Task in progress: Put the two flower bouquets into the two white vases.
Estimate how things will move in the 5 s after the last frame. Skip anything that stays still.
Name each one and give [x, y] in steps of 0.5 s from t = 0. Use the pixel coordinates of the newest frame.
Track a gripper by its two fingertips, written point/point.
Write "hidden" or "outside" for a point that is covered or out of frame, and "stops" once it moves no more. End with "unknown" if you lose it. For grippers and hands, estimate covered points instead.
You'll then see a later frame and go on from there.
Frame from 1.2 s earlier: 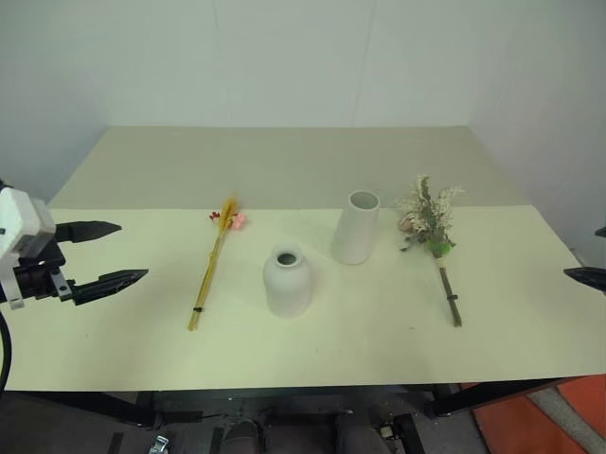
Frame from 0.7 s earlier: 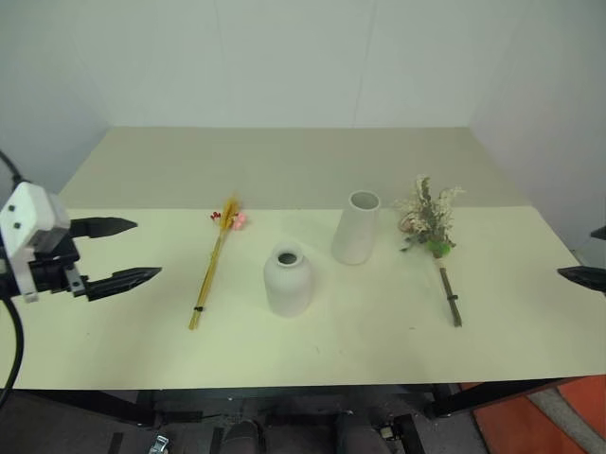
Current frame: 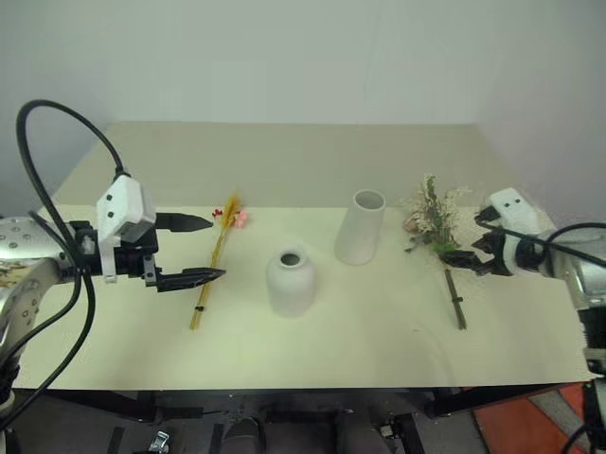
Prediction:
cream and pink leafy bouquet: [434, 238] [434, 238] [427, 196] [422, 125] [415, 70] [392, 104] [384, 132] [397, 135] stops
yellow wheat bouquet: [217, 253] [217, 253] [217, 253] [217, 253] [217, 253] [217, 253] [217, 253] [217, 253] [220, 253] [227, 241] [224, 164]
left gripper: [214, 224]/[226, 271] [210, 231]/[226, 277] [209, 232]/[226, 278] [201, 232]/[219, 277] [194, 232]/[213, 276] [189, 235]/[208, 279] [191, 241]/[196, 275] [214, 250]/[194, 265] [231, 253]/[213, 257] [230, 245]/[218, 242] [231, 166]/[222, 165]
right gripper: [472, 245]/[439, 256] [449, 249]/[426, 262] [439, 218]/[425, 229] [418, 154]/[407, 159] [394, 105]/[384, 103] [381, 142]/[361, 144] [407, 186]/[377, 208] [459, 230]/[435, 267] [480, 254]/[462, 295] [490, 264]/[470, 305] [497, 266]/[476, 307]

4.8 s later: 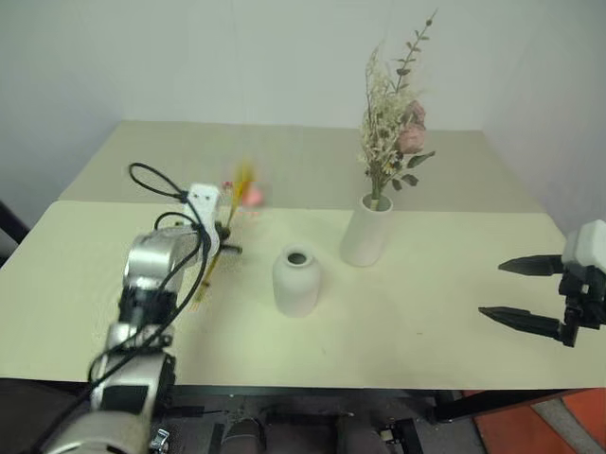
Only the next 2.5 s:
yellow wheat bouquet: [228, 226] [218, 72] [292, 93] [316, 106] [336, 199] [328, 190]
left gripper: [231, 232]/[221, 227] [231, 68]/[224, 71] [305, 120]/[298, 121] [325, 144]/[318, 143] [322, 181]/[329, 198] [213, 195]/[230, 228]
right gripper: [498, 267]/[478, 309] [494, 265]/[472, 305] [491, 273]/[465, 313] [496, 271]/[469, 312] [498, 266]/[470, 305] [511, 264]/[483, 304]

